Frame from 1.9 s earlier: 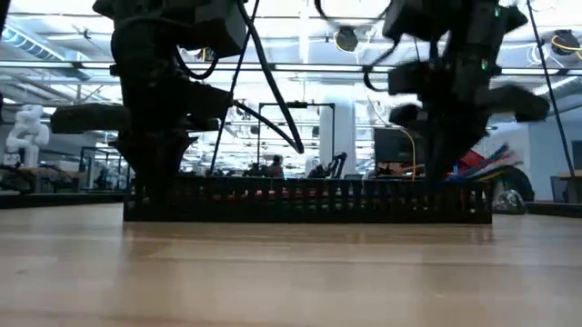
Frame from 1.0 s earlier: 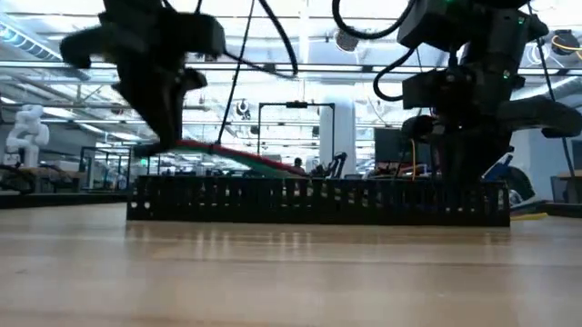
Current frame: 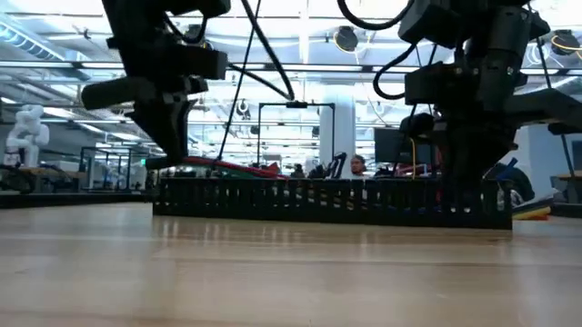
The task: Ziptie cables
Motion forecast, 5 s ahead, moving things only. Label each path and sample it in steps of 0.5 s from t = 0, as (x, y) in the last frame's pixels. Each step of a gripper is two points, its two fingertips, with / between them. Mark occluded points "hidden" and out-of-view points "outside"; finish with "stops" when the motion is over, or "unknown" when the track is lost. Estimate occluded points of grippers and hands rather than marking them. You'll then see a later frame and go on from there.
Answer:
black slotted cable duct: (333, 202) (331, 202) (338, 202) (347, 203) (355, 203) (369, 203) (380, 203) (391, 204) (395, 204) (406, 205) (415, 205)
multicolored cable bundle: (344, 189) (344, 192) (350, 194) (358, 196) (368, 196) (382, 195) (389, 198) (397, 201) (400, 203) (407, 206) (416, 208)
black zip tie: (236, 98) (237, 111) (246, 126) (257, 141) (256, 125) (267, 129) (267, 131) (266, 134) (258, 118) (270, 108) (277, 108)
black zip tie: (412, 116) (402, 118) (418, 138) (440, 163) (444, 163) (450, 163) (454, 161) (458, 159) (459, 159) (472, 128) (487, 117)
left gripper: (176, 163)/(185, 161) (188, 176)/(195, 174) (192, 186)/(199, 183) (194, 195)/(201, 193) (185, 193)/(193, 190) (213, 180)/(221, 177) (207, 182)/(214, 179) (200, 184)/(208, 181) (191, 205)/(199, 202) (188, 215)/(197, 211) (192, 201)/(201, 198)
right gripper: (451, 205)/(459, 207) (450, 198)/(458, 200) (415, 169)/(423, 172) (372, 134)/(379, 139) (286, 146)/(293, 152) (252, 170)/(258, 175) (261, 180)/(268, 186) (269, 191)/(278, 198) (275, 194)/(285, 201) (271, 115)/(277, 122) (272, 121)/(278, 128)

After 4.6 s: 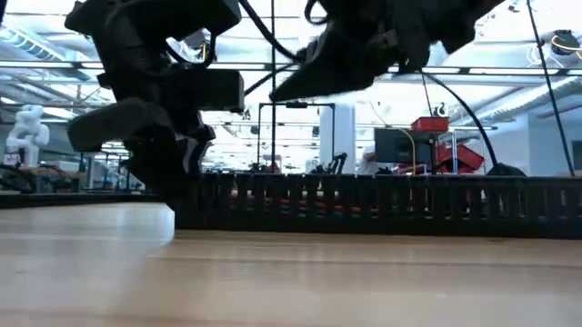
black slotted cable duct: (409, 205) (417, 205) (424, 205) (432, 204) (435, 205) (442, 205) (450, 202) stops
multicolored cable bundle: (409, 207) (418, 208) (427, 210) (436, 211) (439, 212) (446, 212) (453, 209) (453, 209) (451, 214) stops
black zip tie: (274, 107) (278, 108) (283, 108) (287, 109) (288, 108) (292, 107) stops
black zip tie: (475, 120) (490, 116) (505, 113) (520, 109) (526, 106) (531, 108) (525, 111) (523, 106) (540, 104) (544, 104) (548, 104)
left gripper: (187, 216)/(196, 213) (193, 197)/(202, 194) (199, 179)/(207, 176) (205, 160)/(213, 157) (246, 168)/(253, 165) (277, 178)/(284, 174) (287, 186)/(292, 183) (289, 186)/(294, 182) (292, 186)/(298, 182) stops
right gripper: (269, 95)/(275, 102) (272, 128)/(278, 134) (275, 160)/(282, 167) (278, 193)/(286, 199) (291, 140)/(298, 147) (298, 120)/(304, 128) (295, 138)/(301, 146) (303, 132)/(309, 140) (317, 128)/(323, 135) (302, 147)/(308, 155) (292, 145)/(298, 152)

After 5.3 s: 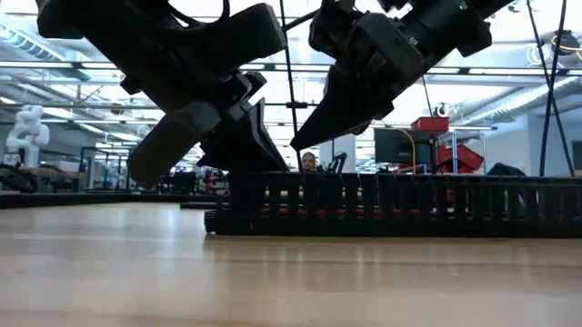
black slotted cable duct: (447, 205) (447, 205) (447, 206) (446, 206) (446, 206) (446, 206) (446, 206) (443, 206) (427, 204) (374, 205) (368, 205)
multicolored cable bundle: (451, 214) (450, 214) (449, 215) (448, 215) (448, 215) (448, 215) (448, 215) (446, 215) (432, 213) (380, 213) (375, 213)
black zip tie: (294, 109) (288, 112) (292, 113) (290, 137) (287, 153) (288, 149) (288, 144) (287, 144) (283, 147) (243, 146) (238, 145)
black zip tie: (548, 104) (549, 106) (558, 109) (564, 111) (564, 111) (565, 119) (572, 154) (568, 150) (537, 102) (501, 102) (497, 102)
left gripper: (295, 188)/(300, 184) (295, 188)/(300, 184) (294, 191)/(301, 187) (298, 142)/(305, 136) (349, 86)/(361, 71) (443, 69)/(459, 46) (539, 125)/(546, 117) (518, 196)/(524, 192) (446, 207)/(452, 203) (387, 213)/(395, 209) (450, 193)/(457, 189)
right gripper: (290, 144)/(296, 151) (288, 169)/(295, 175) (291, 164)/(297, 171) (313, 115)/(318, 122) (399, 71)/(405, 77) (503, 48)/(509, 55) outside outside outside outside outside

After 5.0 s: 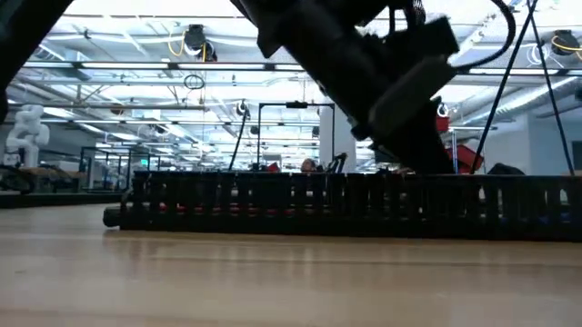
black slotted cable duct: (368, 205) (368, 205) (367, 205) (362, 205) (359, 205) (351, 205) (344, 205) (340, 205) (331, 205) (305, 204) (275, 203)
multicolored cable bundle: (375, 213) (375, 213) (374, 213) (369, 213) (366, 213) (358, 213) (351, 213) (348, 214) (339, 214) (314, 213) (284, 210)
black zip tie: (238, 145) (238, 145) (238, 145) (235, 145) (232, 145) (226, 145) (221, 146) (212, 148) (206, 146) (186, 145) (160, 145)
black zip tie: (497, 102) (497, 102) (489, 102) (484, 102) (476, 103) (476, 107) (465, 108) (454, 115) (443, 120) (439, 139) (442, 163)
left gripper: (450, 193)/(457, 189) (473, 191)/(479, 187) (456, 204)/(462, 200) (454, 205)/(460, 202) (451, 206)/(458, 202) (439, 208)/(445, 204) (426, 211)/(432, 207) (421, 212)/(427, 208) (419, 212)/(426, 209) (399, 194)/(406, 191) (339, 136)/(346, 133)
right gripper: outside (517, 155)/(534, 166) (472, 155)/(481, 168) (464, 165)/(474, 176) (457, 161)/(465, 171) (445, 164)/(455, 173) (435, 166)/(444, 174) (428, 166)/(439, 174) (419, 162)/(433, 171) (416, 111)/(428, 127) (439, 49)/(454, 65)

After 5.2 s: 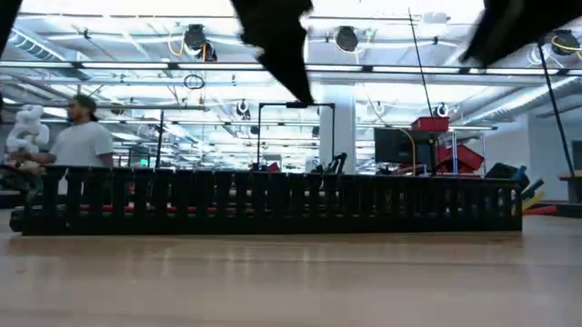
black slotted cable duct: (275, 203) (275, 203) (275, 203) (260, 202) (242, 201) (225, 201) stops
multicolored cable bundle: (284, 210) (284, 210) (284, 210) (267, 208) (252, 207) (237, 206) stops
black zip tie: (160, 145) (160, 145) (160, 145) (153, 151) (150, 152) stops
black zip tie: (442, 163) (442, 163) (442, 163) (409, 163) (382, 163) (356, 163) stops
left gripper: (306, 104)/(313, 102) (130, 85)/(139, 83) (247, 168)/(256, 165) (166, 225)/(176, 214) (151, 194)/(163, 186) (136, 163)/(150, 158) (168, 152)/(180, 146) (200, 142)/(210, 133) (187, 183)/(200, 180) (179, 202)/(192, 200) (187, 205)/(198, 202)
right gripper: (459, 60)/(481, 66) (439, 144)/(475, 146) (433, 183)/(469, 185) (414, 216)/(427, 227) (377, 163)/(394, 171) (340, 111)/(360, 115) (369, 149)/(387, 152) (397, 187)/(413, 189) (417, 202)/(431, 203) stops

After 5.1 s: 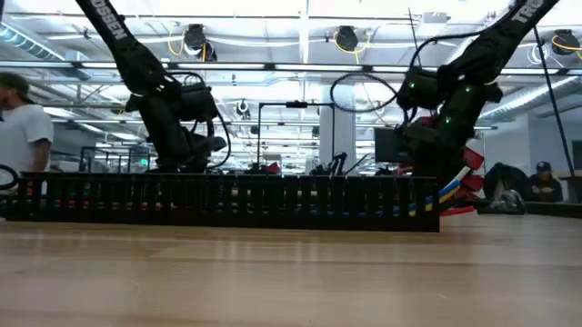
left gripper: (189, 205)/(200, 203) (189, 205)/(200, 203) (189, 205)/(200, 203) (189, 205)/(200, 203) (190, 205)/(201, 202) (196, 204)/(205, 201) (202, 202)/(209, 200) (206, 202)/(212, 200) (207, 202)/(213, 200) (222, 171)/(228, 168) (241, 122)/(247, 117)
right gripper: (418, 203)/(433, 205) (416, 203)/(431, 205) (412, 203)/(425, 205) (414, 203)/(427, 205) (417, 203)/(429, 205) (417, 203)/(428, 205) (418, 202)/(428, 204) (417, 202)/(426, 204) (417, 201)/(425, 203) (420, 192)/(428, 193) (417, 171)/(424, 171)

